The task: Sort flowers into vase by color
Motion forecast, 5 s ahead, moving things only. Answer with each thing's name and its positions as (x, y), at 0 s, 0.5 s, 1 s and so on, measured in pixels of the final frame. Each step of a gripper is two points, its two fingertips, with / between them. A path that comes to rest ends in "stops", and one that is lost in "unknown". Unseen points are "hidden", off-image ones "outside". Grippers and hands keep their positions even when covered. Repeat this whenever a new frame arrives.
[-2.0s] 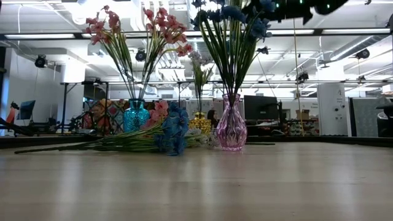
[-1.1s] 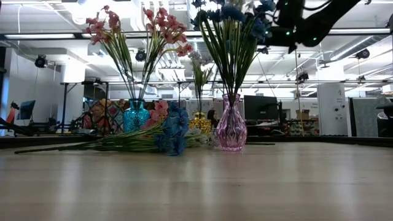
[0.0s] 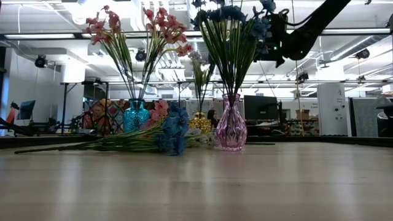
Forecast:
white artificial flower bunch: (216, 58) (215, 59) (213, 63) (213, 63) (213, 69) (213, 79) (212, 84) stops
robot's right gripper: (212, 50)/(212, 50) (211, 50)/(211, 51) (210, 55)/(210, 56) (210, 55)/(210, 56) (210, 55)/(211, 58) (209, 63)/(212, 68) (212, 65)/(215, 71) (215, 66)/(219, 73) (220, 67)/(224, 73) (228, 61)/(233, 67) (246, 52)/(252, 59)

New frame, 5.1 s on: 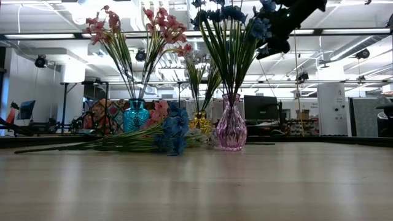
blue artificial flower bunch: (128, 138) (128, 138) (128, 138) (128, 138) (128, 138) (128, 138) (128, 138) (128, 137) (127, 134) (124, 88) (89, 3)
robot's left gripper: outside outside (128, 11)/(118, 0) (105, 85)/(93, 82) (96, 113)/(84, 116) (105, 114)/(95, 119) (95, 136)/(87, 143) (90, 150)/(87, 153) (84, 149)/(84, 149) (76, 106)/(76, 106) (74, 23)/(74, 23)
robot's right gripper: (249, 50)/(256, 57) (280, 65)/(290, 71) (297, 69)/(308, 74) (301, 73)/(312, 78) (308, 79)/(318, 84) (301, 78)/(312, 84) (304, 84)/(314, 89) (303, 85)/(314, 90) (303, 85)/(314, 90) (302, 74)/(311, 81) (280, 46)/(289, 53)

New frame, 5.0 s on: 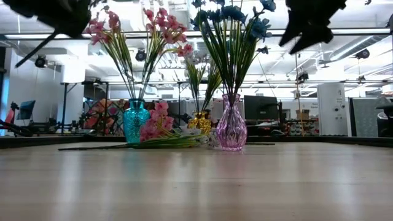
blue artificial flower bunch: (89, 3) (79, 1) hidden hidden hidden hidden hidden hidden hidden hidden hidden
robot's left gripper: (74, 23)/(74, 23) outside outside outside outside outside outside outside outside outside outside
robot's right gripper: (280, 46)/(289, 53) (260, 0)/(265, 12) outside outside outside outside outside outside outside outside outside

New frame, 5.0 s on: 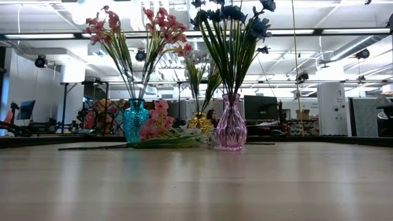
blue artificial flower bunch: hidden hidden hidden hidden hidden (308, 1) (281, 1) (267, 1) (261, 2) (255, 3) (253, 5)
robot's right gripper: outside outside outside outside outside outside outside outside outside (249, 4)/(249, 5) (247, 11)/(247, 11)

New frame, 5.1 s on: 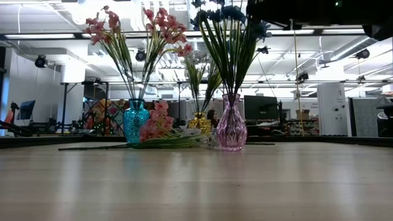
blue artificial flower bunch: (253, 5) (252, 6) (252, 9) (253, 13) (254, 15) (254, 16) (257, 19) (260, 28) (263, 37) (267, 41) (270, 45)
robot's right gripper: (247, 10)/(247, 11) (246, 12)/(246, 13) (245, 15)/(246, 16) (245, 19)/(245, 20) (245, 26)/(245, 27) (245, 28)/(245, 28) (245, 31)/(246, 33) (246, 44)/(248, 48) (247, 53)/(250, 58) (249, 61)/(253, 66) (255, 72)/(258, 77)

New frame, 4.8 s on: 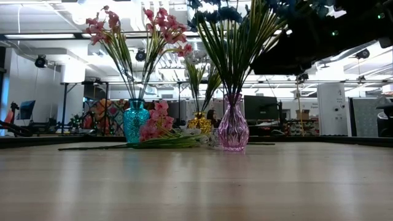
blue artificial flower bunch: (269, 43) (273, 48) (274, 49) (273, 48) (273, 48) (272, 48) (268, 45) (265, 44) (262, 43) stops
robot's right gripper: (251, 66)/(255, 71) (267, 81)/(271, 84) (279, 81)/(282, 84) (306, 104)/(310, 105) (299, 105)/(304, 111) (277, 80)/(279, 86) (256, 63)/(261, 69) (252, 58)/(257, 64) (252, 55)/(255, 60) stops

